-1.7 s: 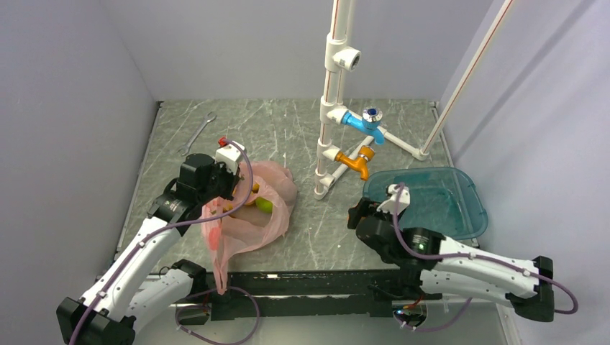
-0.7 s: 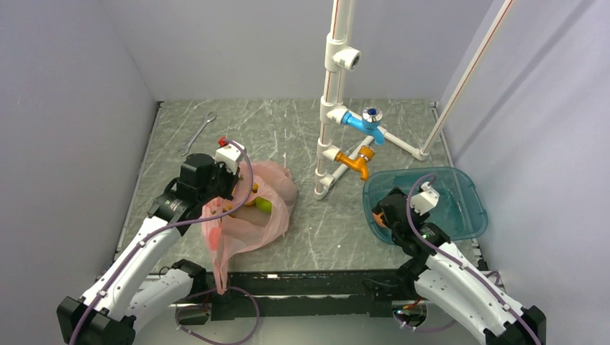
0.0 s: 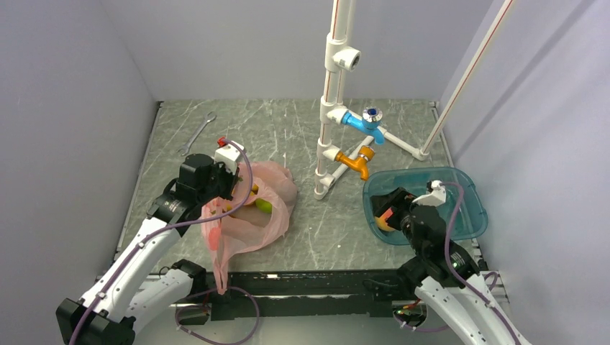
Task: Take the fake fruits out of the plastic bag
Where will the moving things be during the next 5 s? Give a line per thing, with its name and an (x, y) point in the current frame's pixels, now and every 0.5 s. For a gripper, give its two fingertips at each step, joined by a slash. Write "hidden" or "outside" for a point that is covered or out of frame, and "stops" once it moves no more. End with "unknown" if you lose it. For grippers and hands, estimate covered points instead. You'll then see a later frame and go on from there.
bright green round fruit: (263, 204) (263, 204) (263, 204) hidden hidden hidden hidden hidden (254, 201) (284, 219) hidden
robot's right gripper: (372, 197)/(391, 206) (329, 228)/(341, 219) (256, 246)/(273, 230) (237, 225)/(255, 212) (256, 197)/(278, 185) (240, 211)/(259, 194) (244, 201)/(264, 185) (254, 204)/(273, 191) (243, 197)/(264, 182) (270, 238)/(286, 220) (329, 221)/(352, 219)

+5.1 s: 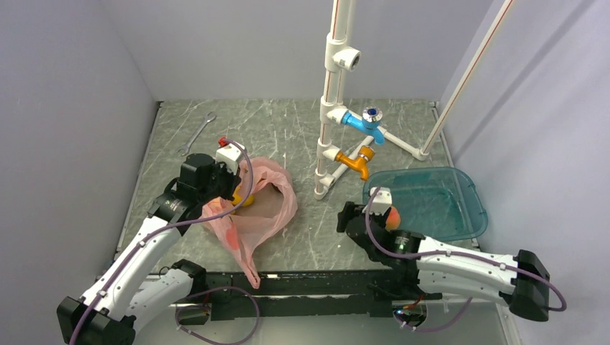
robot's right gripper: (341, 213)/(365, 215) (367, 188)/(389, 198) (399, 192)/(419, 210) (394, 192)/(416, 211) (384, 195)/(402, 209) (358, 212)/(373, 217) (310, 258)/(324, 244) (244, 224)/(261, 210) (255, 204)/(265, 196) (254, 199)/(271, 186) (260, 196)/(280, 181)

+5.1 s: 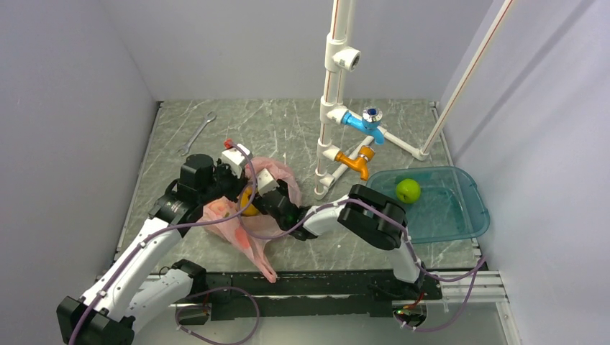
pink plastic bag: (251, 209) (251, 210) (253, 210) (255, 209) (259, 204) stops
dark green avocado: hidden hidden (264, 210) (287, 215) (321, 218) (333, 212) hidden hidden (383, 198) stops
robot's right gripper: (262, 196)/(280, 183) (254, 196)/(270, 185) (257, 216)/(272, 204) (279, 225)/(293, 212) (320, 220)/(337, 215) (329, 213)/(346, 209) (374, 200)/(392, 208) (383, 185)/(398, 195) (374, 185)/(395, 199) (353, 201)/(370, 206) (321, 237)/(332, 231)

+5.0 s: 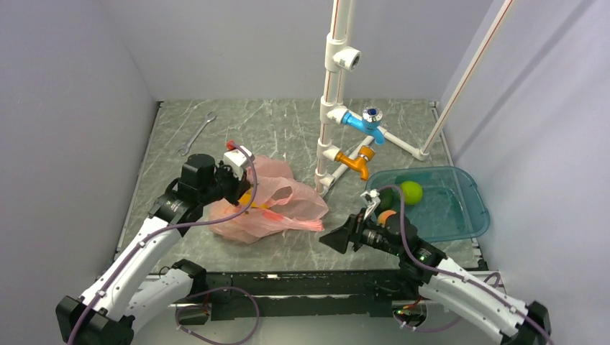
pink plastic bag: (263, 202) (263, 211) (260, 214) (256, 216) (255, 216) (252, 211) (251, 210) (252, 210) (254, 210) (256, 210) (259, 209)
slim oblong yellow fruit: (249, 201) (256, 214) (256, 216) (255, 218) (249, 213) (248, 208) (250, 206) (253, 203) (261, 196) (276, 211) (306, 216)
plump yellow mango: hidden hidden hidden (239, 213) (241, 209) (244, 206) stops
robot's right gripper: (320, 237)/(331, 232) (305, 222)/(314, 217) (238, 265)/(251, 251) (246, 249)/(262, 233) (249, 232)/(263, 222) (253, 205)/(276, 196) (257, 197)/(278, 191) (262, 198)/(272, 194) (265, 203)/(276, 198) (281, 222)/(289, 214) (311, 229)/(318, 220)

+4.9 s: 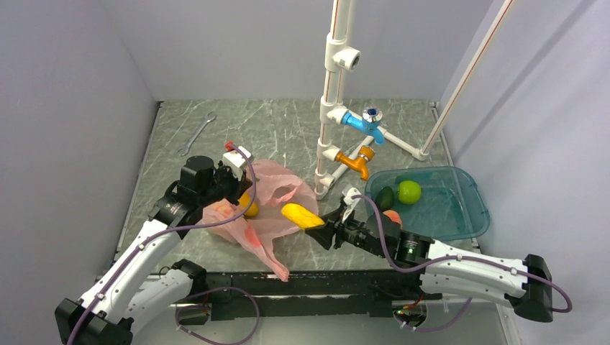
slim oblong yellow fruit: (302, 216) (335, 211) (381, 192) hidden hidden (423, 206) stops
robot's right gripper: (307, 229)/(315, 220) (336, 222)/(347, 218) (376, 201)/(388, 206) (420, 192)/(429, 202) (423, 190)/(438, 210) (412, 181)/(428, 198) (350, 201)/(364, 203) (320, 238)/(331, 230) (271, 242)/(279, 232) (254, 224)/(268, 213) (247, 211)/(271, 196)

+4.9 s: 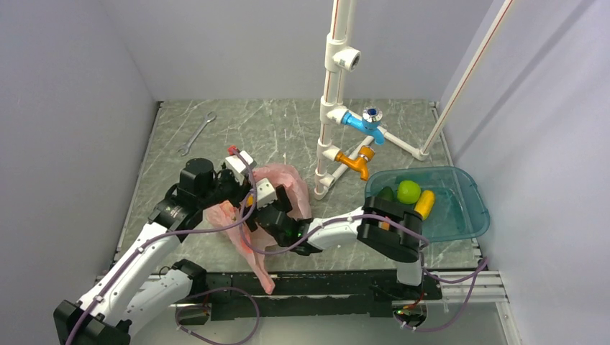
slim oblong yellow fruit: (424, 205) (424, 205) (424, 205) (424, 205) (424, 205) (424, 205) hidden hidden hidden (441, 198) (437, 199)
plump yellow mango: (251, 204) (249, 203) (251, 205) (270, 219) (311, 217) (358, 205) (407, 188) (409, 215) (408, 217) (412, 213) (415, 212)
robot's right gripper: (248, 210)/(272, 196) (250, 206)/(263, 199) (256, 208)/(268, 201) (270, 234)/(281, 224) (306, 219)/(318, 213) (360, 214)/(373, 218) (406, 187)/(419, 198) (411, 205)/(420, 217) (392, 201)/(409, 219) (366, 206)/(383, 213) (351, 224)/(364, 222)

